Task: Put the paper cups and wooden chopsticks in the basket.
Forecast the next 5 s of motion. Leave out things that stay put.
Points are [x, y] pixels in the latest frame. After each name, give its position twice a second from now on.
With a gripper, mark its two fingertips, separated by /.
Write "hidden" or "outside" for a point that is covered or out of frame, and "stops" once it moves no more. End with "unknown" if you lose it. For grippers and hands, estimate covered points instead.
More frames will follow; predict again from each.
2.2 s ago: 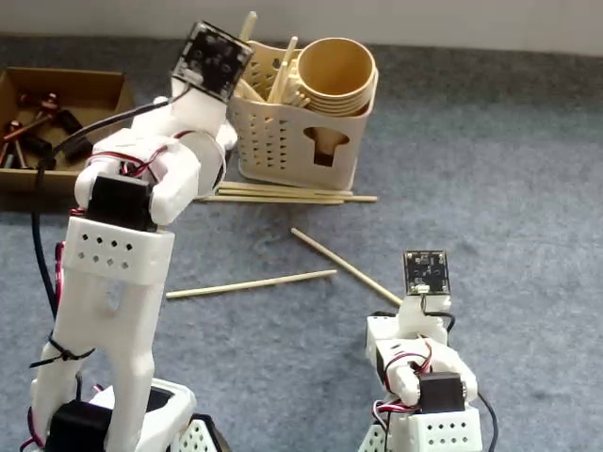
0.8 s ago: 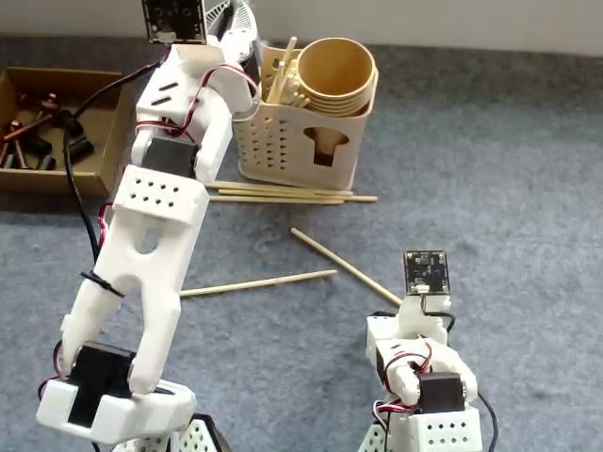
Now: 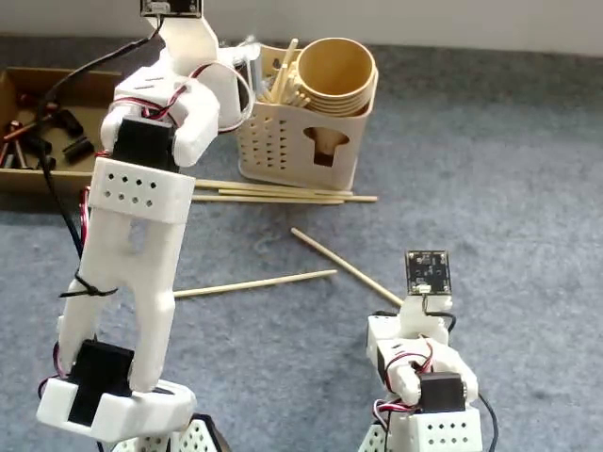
wooden chopstick: [252, 283] [252, 283] [252, 283] [252, 283] [252, 283] [252, 283] [252, 284] [256, 282] [252, 277] [251, 265] [261, 227]
left gripper: [219, 52]/[250, 41] [243, 115]/[271, 124] [262, 196]/[281, 215] [264, 237]/[281, 256] [268, 264]/[284, 284] [271, 273]/[285, 294] [268, 268]/[281, 288] [277, 267]/[282, 274] [273, 260]/[278, 266] [271, 245]/[276, 251] [276, 203]/[282, 209]
right gripper: [391, 320]/[400, 320] [399, 317]/[409, 318] [399, 316]/[409, 317] [411, 309]/[420, 311] stops

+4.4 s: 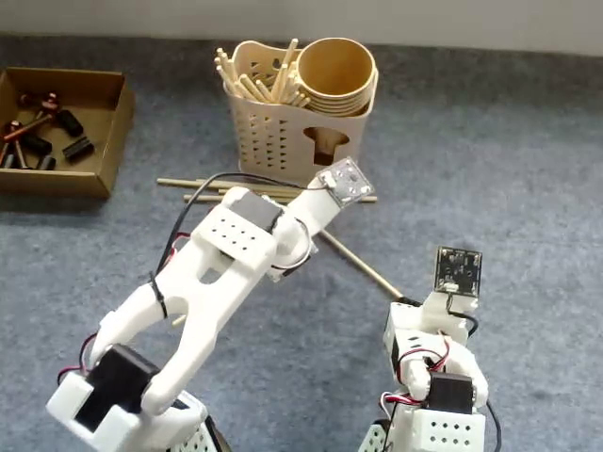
wooden chopstick: [249, 273] [259, 235] [269, 196] [272, 156] [273, 115] [268, 79] [261, 47] [255, 33] [250, 49] hidden hidden
left gripper: [269, 253]/[275, 260] [275, 212]/[281, 218] [280, 170]/[287, 175] [277, 123]/[286, 126] [272, 73]/[282, 75] [264, 31]/[275, 31] [258, 1]/[268, 0] [251, 0]/[261, 0] [243, 16]/[253, 15] [235, 42]/[252, 40] [219, 62]/[244, 60]

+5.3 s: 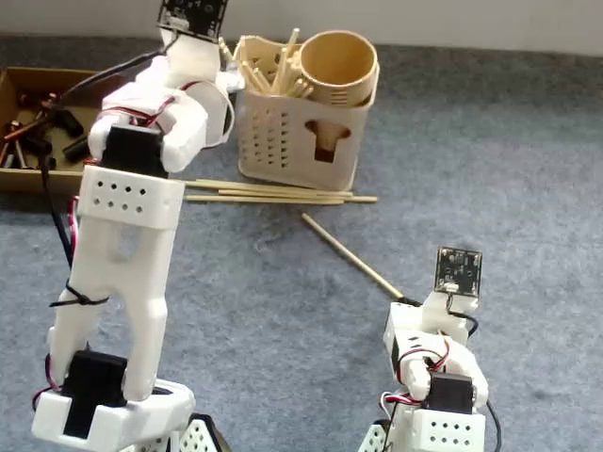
wooden chopstick: [237, 187] [237, 187] [237, 187] [237, 187] [237, 187] [237, 187] [238, 190] [238, 203] [239, 216] [242, 238] [242, 239]
wooden chopstick: [274, 187] [274, 187] [274, 187] [274, 187] [274, 187] [274, 187] [275, 189] [278, 196] [282, 203] [285, 217] [285, 218]
wooden chopstick: [298, 195] [298, 195] [298, 195] [298, 195] [298, 195] [298, 195] [298, 196] [298, 202] [298, 208] [298, 214] [299, 218]
wooden chopstick: [264, 200] [264, 200] [264, 200] [264, 200] [264, 200] [264, 200] [264, 201] [264, 209] [265, 217] [267, 232] [267, 232]
left gripper: [207, 72]/[236, 72] [187, 94]/[215, 96] [171, 122]/[198, 130] [167, 151]/[187, 168] [160, 181]/[180, 200] [152, 183]/[178, 190] [152, 182]/[180, 182] [161, 200]/[188, 200] [170, 218]/[195, 218] [187, 243]/[209, 242] [181, 233]/[205, 233]

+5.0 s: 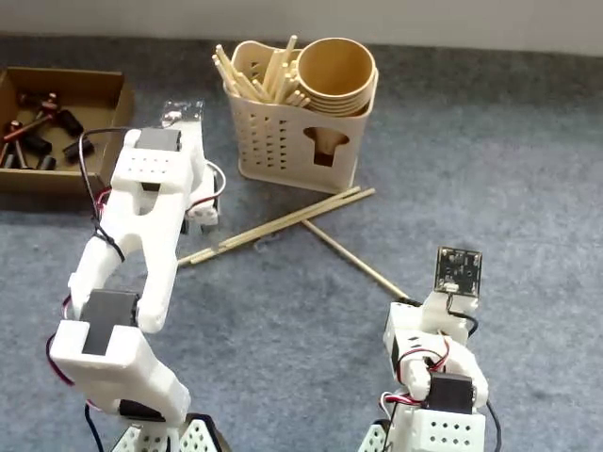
wooden chopstick: [242, 239] [242, 239] [242, 239] [239, 236] [232, 230] [226, 235] [217, 260] [203, 275] [202, 283] stops
left gripper: [181, 233]/[205, 233] [184, 229]/[200, 245] [173, 245]/[189, 262] [167, 257]/[180, 272] [169, 263]/[176, 273] [161, 277]/[167, 284] [143, 308]/[149, 316] [131, 322]/[139, 333] [135, 318]/[148, 335] [148, 305]/[162, 323] [165, 288]/[180, 307]

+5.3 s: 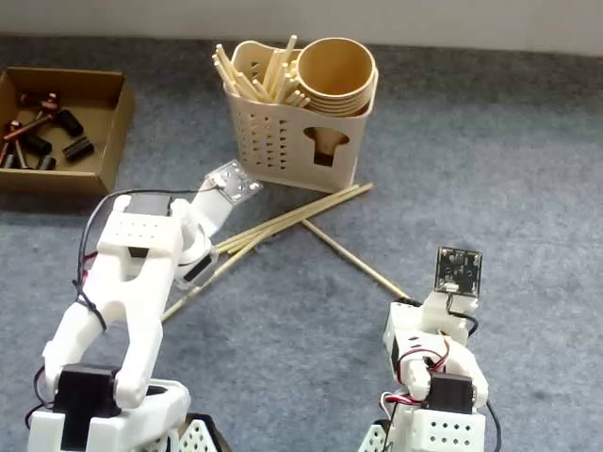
wooden chopstick: [204, 284] [204, 284] [204, 280] [204, 276] [204, 271] [208, 205] [213, 139] [220, 92] [230, 76] [241, 60] [249, 79]
left gripper: [179, 275]/[193, 295] [198, 269]/[213, 287] [202, 266]/[214, 280] [207, 263]/[215, 273] [211, 260]/[217, 266] [211, 191]/[219, 195] [211, 122]/[220, 123] [213, 71]/[223, 69] [217, 46]/[227, 43] [221, 21]/[232, 17] [226, 39]/[245, 35]

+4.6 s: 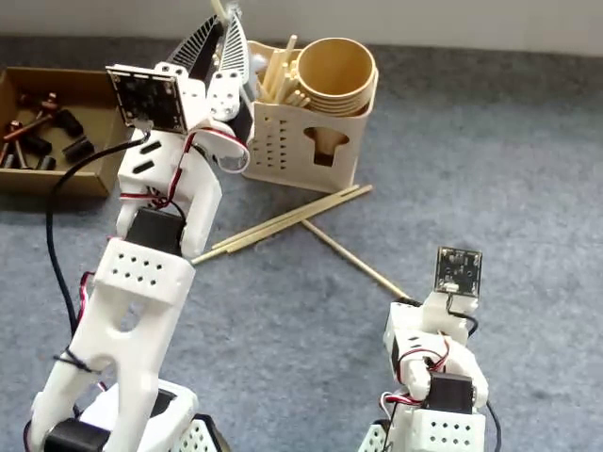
wooden chopstick: [243, 56] [251, 85] [256, 103] stops
left gripper: [221, 16]/[233, 11] [227, 45]/[249, 41] [225, 66]/[255, 62] [218, 88]/[250, 86] [217, 152]/[243, 159] [213, 226]/[235, 243] [216, 254]/[236, 272] [219, 250]/[236, 268] [219, 243]/[234, 261] [219, 252]/[228, 265] [207, 274]/[215, 283]

